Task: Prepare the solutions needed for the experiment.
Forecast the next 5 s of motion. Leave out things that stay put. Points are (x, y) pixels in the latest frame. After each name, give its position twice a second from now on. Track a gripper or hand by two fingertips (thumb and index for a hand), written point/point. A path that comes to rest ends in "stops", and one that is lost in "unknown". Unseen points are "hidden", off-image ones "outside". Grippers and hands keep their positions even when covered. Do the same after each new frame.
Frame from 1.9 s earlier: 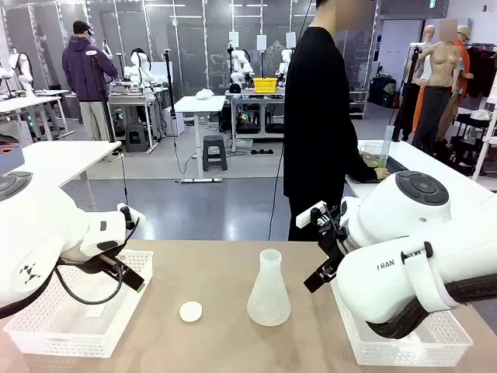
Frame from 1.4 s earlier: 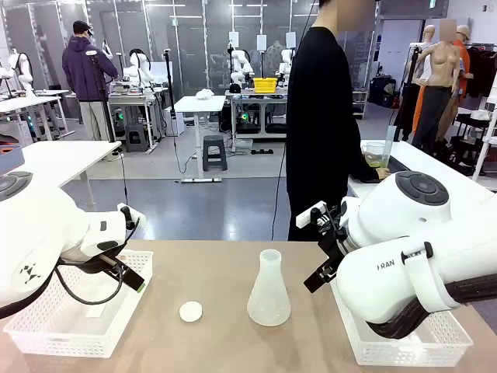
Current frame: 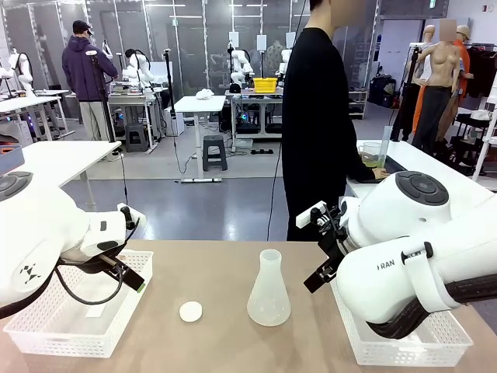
plastic graduated cylinder: (384, 149) (384, 149) (384, 149) (384, 149) (378, 149) (363, 148) (323, 154) (264, 164) (235, 173) (221, 184) (212, 197)
clear plastic beaker: (372, 155) (372, 155) (372, 155) (372, 154) (372, 153) (373, 151) (354, 156) (302, 169) (277, 184) (270, 202) (273, 216)
hand on the left: (382, 169)/(389, 175) (381, 167)/(387, 173) outside outside outside outside (322, 161)/(328, 168) (264, 171)/(269, 180) (240, 180)/(239, 190) (228, 191)/(223, 203) (220, 203)/(213, 218)
hand on the right: (363, 154)/(370, 159) (362, 153)/(369, 158) (361, 150)/(368, 156) (360, 147)/(367, 153) (359, 144)/(366, 150) (361, 142)/(368, 149) (345, 141)/(353, 147) (302, 150)/(311, 156) (283, 164)/(289, 173) (279, 180)/(285, 190) (282, 191)/(290, 202)
robot's left gripper: (140, 288)/(116, 270) (155, 277)/(131, 267) (156, 252)/(138, 253) (157, 256)/(137, 255) (167, 230)/(154, 239) (166, 228)/(159, 241) (153, 214)/(154, 236) (137, 206)/(144, 235) stops
robot's right gripper: (335, 268)/(309, 287) (329, 254)/(300, 266) (318, 239)/(294, 236) (319, 242)/(293, 242) (302, 233)/(288, 218) (298, 241)/(288, 222) (297, 242)/(294, 218) (315, 235)/(322, 206) (324, 232)/(333, 202) (338, 222)/(341, 203) (340, 214)/(335, 221)

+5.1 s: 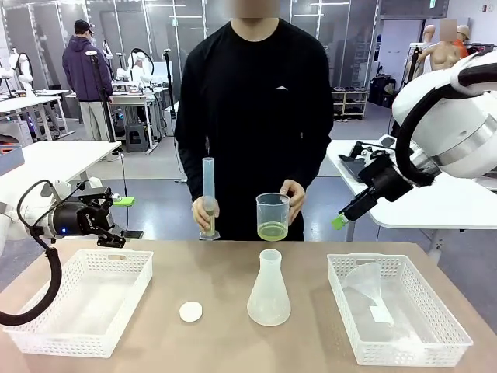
plastic graduated cylinder: (209, 199) (197, 208) (200, 211) (199, 212) (198, 213) (196, 212) (195, 211) (196, 211) (198, 211) (201, 212) (203, 212)
clear plastic beaker: (273, 217) (266, 218) (266, 221) (260, 225) (257, 226) (256, 224) (254, 222) (254, 222) (256, 223) (258, 223) (260, 224)
hand on the left: (217, 205)/(210, 221) (205, 215)/(200, 229) (208, 221)/(204, 232) (209, 221)/(204, 231) (208, 221)/(202, 231) (206, 221)/(201, 230) (205, 220)/(200, 229) (205, 219)/(201, 229) (208, 220)/(203, 229) (210, 220)/(206, 230) (212, 221)/(209, 230)
hand on the right: (281, 192)/(290, 203) (273, 194)/(280, 202) (271, 197)/(280, 204) (267, 201)/(275, 208) (264, 201)/(272, 209) (263, 200)/(271, 207) (261, 198)/(269, 206) (261, 198)/(269, 205) (263, 199)/(271, 206) (265, 199)/(273, 206) (268, 200)/(276, 207)
robot's right gripper: (340, 216)/(333, 224) (340, 214)/(336, 220) (342, 224)/(352, 245) (353, 234)/(372, 255) (351, 233)/(370, 254) (357, 249)/(375, 267) (359, 261)/(376, 275) (364, 263)/(381, 273) (365, 268)/(382, 276) (371, 277)/(383, 283) (374, 279)/(379, 281)

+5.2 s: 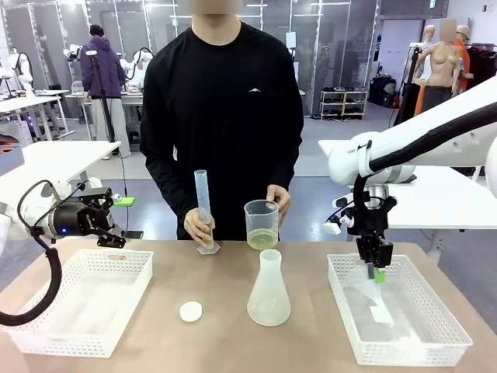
translucent plastic funnel: (367, 285) (367, 281) (362, 253) (366, 237) (370, 220) (374, 204) (374, 204) (350, 205) (306, 206) (279, 208) (275, 211)
white perforated plastic basket: (394, 310) (394, 310) (389, 301) stops
robot's right gripper: (375, 281)/(377, 282) (375, 280)/(376, 280) (366, 252)/(367, 252) (376, 218)/(377, 219) (382, 205)/(382, 206) (382, 207)/(383, 208) (382, 207)/(383, 208) (357, 208)/(358, 210) (310, 210)/(311, 211) (287, 211)/(288, 213) (285, 213)/(286, 214)

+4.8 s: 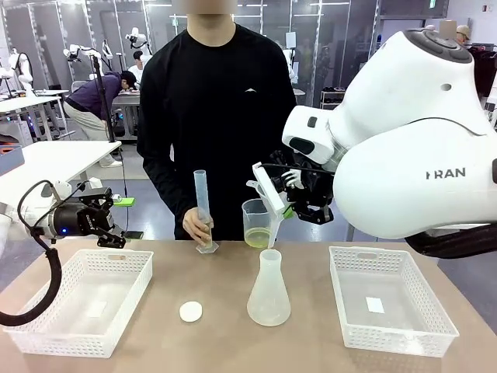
translucent plastic funnel: (275, 209) (275, 214) (276, 220) (276, 231) (274, 242) (273, 247) stops
robot's right gripper: (286, 212)/(287, 214) (285, 216)/(286, 218) (287, 221)/(287, 223) (284, 234)/(285, 235) (282, 246)/(283, 247) (280, 250)/(281, 252) (276, 251)/(280, 260) (271, 238)/(285, 266) (273, 242)/(290, 273) (270, 233)/(289, 269) (270, 231)/(289, 267)

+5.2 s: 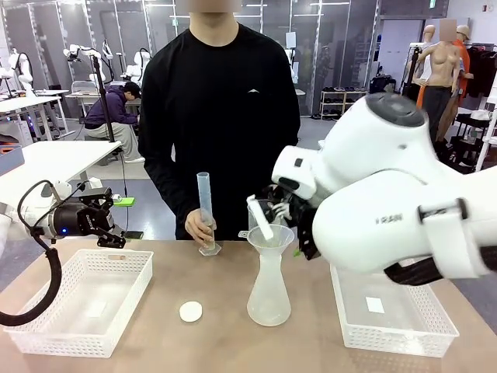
plastic graduated cylinder: (206, 214) (211, 211) (217, 208) (222, 207) (224, 207) (224, 204) (224, 202) (224, 202) (224, 201) (221, 201) (216, 201)
clear plastic beaker: (263, 224) (276, 217) (290, 209) (298, 207) (299, 207) (301, 205) (301, 203) (300, 202) (299, 202) (296, 201) (289, 202)
hand on the left: (215, 224)/(212, 232) (215, 214)/(212, 227) (214, 204)/(212, 222) (215, 197)/(212, 218) (214, 193)/(209, 215) (213, 189)/(207, 211) (213, 186)/(205, 208) (213, 184)/(205, 206) (213, 183)/(204, 206) (211, 189)/(207, 210) (210, 198)/(213, 213)
hand on the right: (271, 200)/(279, 207) (281, 192)/(290, 198) (291, 183)/(301, 188) (297, 180)/(306, 183) (294, 181)/(301, 184) (288, 181)/(297, 183) (282, 181)/(291, 182) (275, 182)/(283, 182) (271, 183)/(279, 183) (280, 178)/(289, 180) (293, 174)/(302, 179)
robot's right gripper: (277, 214)/(294, 251) (319, 203)/(329, 237) (375, 216)/(378, 240) (385, 224)/(386, 248) (378, 236)/(373, 251) (375, 245)/(365, 232) (379, 248)/(377, 221) (363, 251)/(364, 222) stops

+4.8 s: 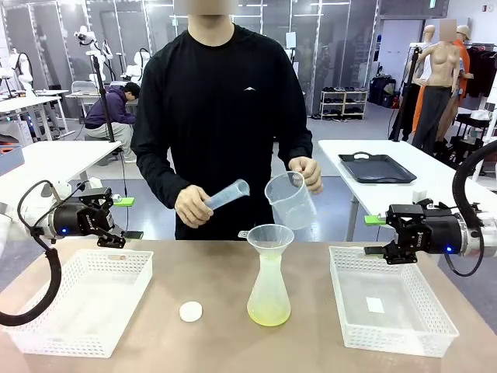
plastic graduated cylinder: (217, 201) (215, 201) (212, 201) (245, 197) (331, 210) (355, 244) stops
clear plastic beaker: (290, 200) (287, 205) (284, 209) (343, 214) (389, 246) (392, 270) stops
hand on the left: (209, 197)/(212, 214) (211, 200)/(214, 212) (213, 203)/(215, 211) (245, 197)/(252, 201) (330, 205)/(338, 214) (354, 235)/(361, 248) (271, 221)/(269, 231) (200, 232)/(196, 240) outside outside outside
hand on the right: (294, 171)/(303, 176) (291, 180)/(300, 185) (289, 188)/(297, 194) (332, 189)/(344, 194) (378, 214)/(391, 220) (397, 246)/(407, 246) (335, 227)/(341, 234) (301, 230)/(305, 238) (294, 236)/(297, 244) stops
robot's right gripper: (363, 251)/(364, 221) (363, 251)/(364, 221) (363, 251)/(364, 221) (364, 247)/(363, 218) (365, 219)/(349, 196) (360, 215)/(331, 198) (361, 214)/(333, 196) (352, 220)/(323, 204) (324, 227)/(289, 215) (309, 231)/(273, 219) (308, 237)/(272, 223)

